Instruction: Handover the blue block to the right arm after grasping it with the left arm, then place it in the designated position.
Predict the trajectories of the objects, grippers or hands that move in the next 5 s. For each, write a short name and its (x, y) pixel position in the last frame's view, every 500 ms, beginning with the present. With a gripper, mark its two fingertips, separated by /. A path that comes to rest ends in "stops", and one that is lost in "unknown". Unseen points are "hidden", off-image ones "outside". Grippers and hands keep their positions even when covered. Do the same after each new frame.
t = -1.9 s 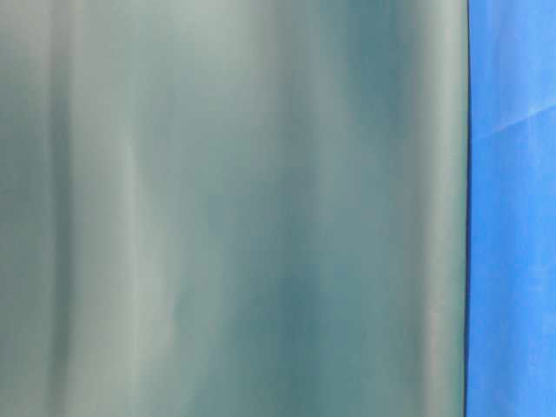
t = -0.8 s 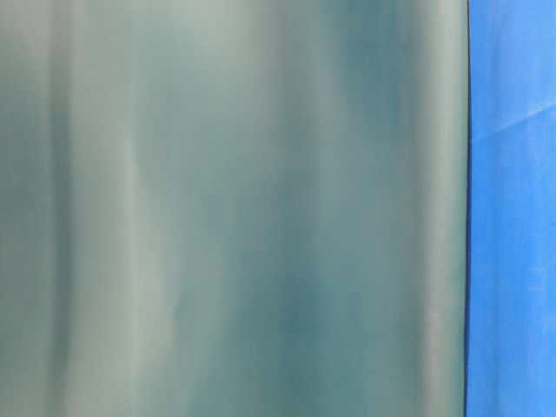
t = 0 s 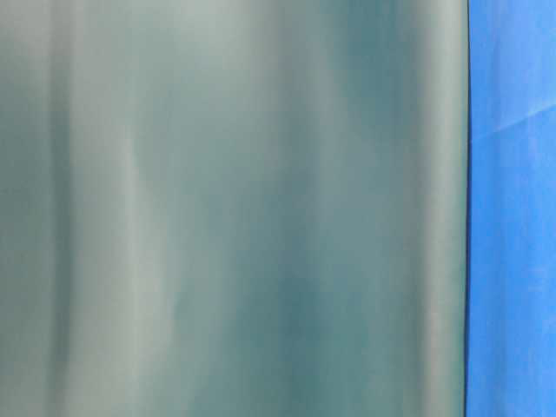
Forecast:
robot's left gripper: outside (183, 278)/(143, 294) (199, 179)/(166, 165) (261, 153)/(242, 129) (336, 131)/(341, 103) (348, 135)/(359, 110) (349, 136)/(359, 110) (348, 135)/(358, 109) (352, 132)/(364, 105) (494, 116)/(547, 83) outside

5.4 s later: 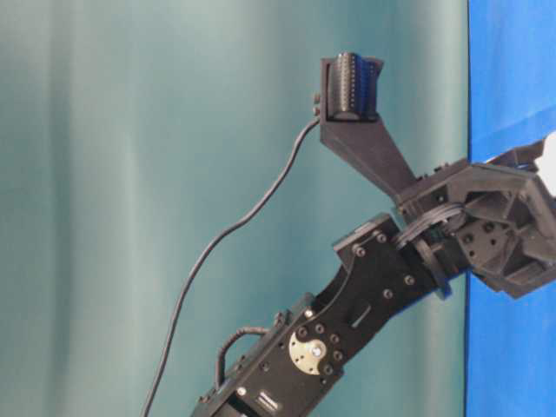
blue block: hidden hidden hidden (427, 137) (304, 139) (254, 141) (254, 141) (253, 141) (251, 139) (236, 151) (198, 188)
robot's left gripper: outside outside outside (396, 138)/(409, 126) (286, 134)/(283, 124) (250, 139)/(243, 129) (251, 139)/(243, 129) (250, 139)/(242, 130) (250, 140)/(241, 130) (233, 139)/(222, 129) (152, 206)/(127, 208)

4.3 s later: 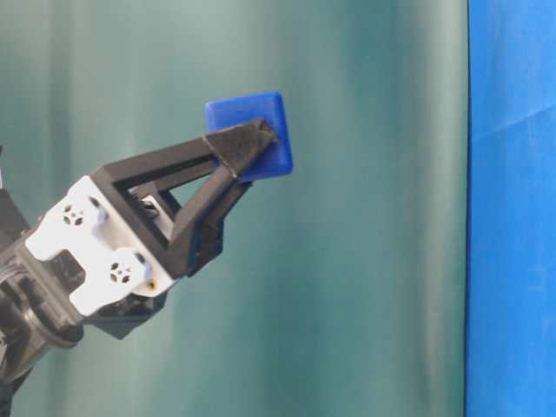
blue block: (249, 137) (212, 175) (174, 212) (144, 242) stops
robot's left gripper: (247, 136)/(239, 126) (186, 172)/(166, 168) (142, 237)/(115, 243) stops
robot's right gripper: outside outside outside outside outside outside outside outside outside outside (146, 29)/(30, 61)

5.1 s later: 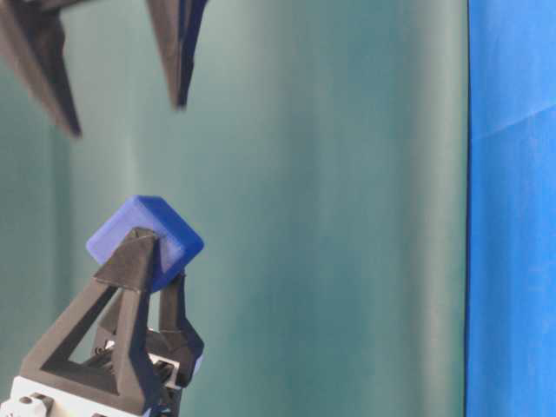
blue block: (145, 243) (140, 243) (137, 243) (133, 243) (130, 242) (129, 240) (119, 196) (105, 129) (94, 66) (106, 59) (128, 49)
robot's left gripper: (143, 237)/(113, 243) (143, 237)/(113, 243) (140, 239)/(109, 245) (144, 242)/(114, 248) (146, 242)/(116, 248) (157, 241)/(100, 251) (154, 250)/(94, 263) (141, 261)/(78, 279) stops
robot's right gripper: (131, 66)/(16, 95) (128, 206)/(12, 229) (130, 229)/(14, 251) (99, 236)/(40, 247) (106, 235)/(48, 247) (107, 235)/(49, 247) (99, 192)/(41, 205) (81, 64)/(25, 82) (81, 53)/(25, 72) (69, 45)/(45, 71) (66, 43)/(91, 66)

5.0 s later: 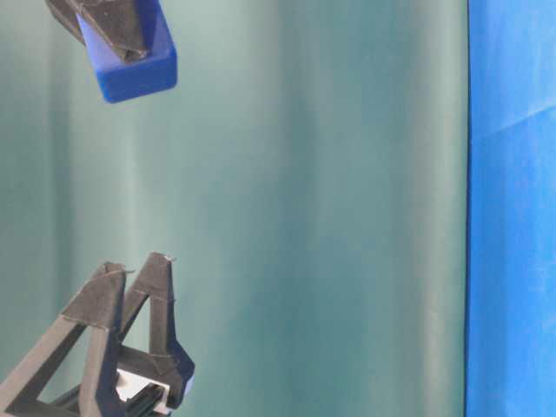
blue block: (128, 49) (127, 48) (127, 48) (127, 48) (127, 48) (159, 34) (214, 8) (231, 0) (236, 0) (313, 27) (431, 69)
robot's right gripper: (67, 43)/(91, 67) (65, 43)/(91, 66) (66, 43)/(91, 66) (65, 43)/(91, 66) (65, 43)/(91, 66) (90, 41)/(116, 61) (173, 11)/(194, 27) (183, 7)/(203, 23) (186, 7)/(206, 23) (252, 30)/(263, 43) (373, 111)/(372, 118)

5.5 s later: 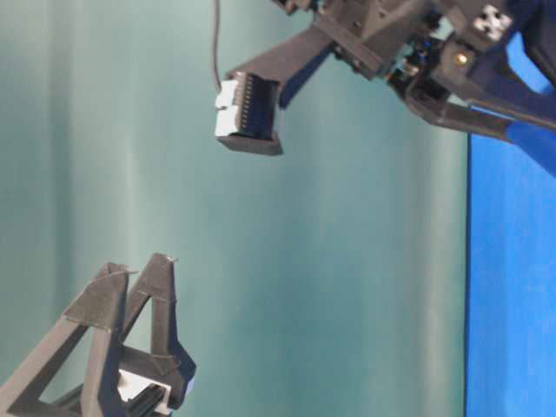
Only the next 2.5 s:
robot's right gripper: (516, 182)/(502, 179) outside outside outside outside/(542, 186) (348, 140)/(360, 135)

